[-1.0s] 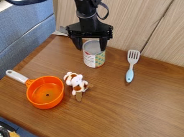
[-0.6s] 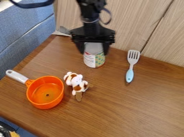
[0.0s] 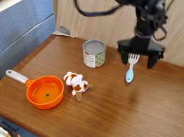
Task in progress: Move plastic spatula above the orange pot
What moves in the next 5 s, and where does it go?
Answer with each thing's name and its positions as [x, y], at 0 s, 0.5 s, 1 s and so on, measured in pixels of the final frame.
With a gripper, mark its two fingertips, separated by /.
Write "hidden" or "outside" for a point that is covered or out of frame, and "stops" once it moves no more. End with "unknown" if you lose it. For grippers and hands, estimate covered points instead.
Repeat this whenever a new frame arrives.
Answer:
white spatula with blue handle: [132, 65] [132, 65] [130, 64] [126, 58] [120, 48] [115, 38] [83, 32] [53, 32] [57, 50] [58, 54] [58, 55]
black robot gripper: [125, 64]/[149, 68] [127, 76]/[149, 80] [128, 79]/[143, 82] [124, 75]/[136, 78] [117, 67]/[129, 69] [110, 58]/[122, 60] [81, 52]/[92, 53] [55, 51]/[65, 50] [58, 68]/[67, 67] [58, 69]/[69, 68] [55, 66]/[74, 65]

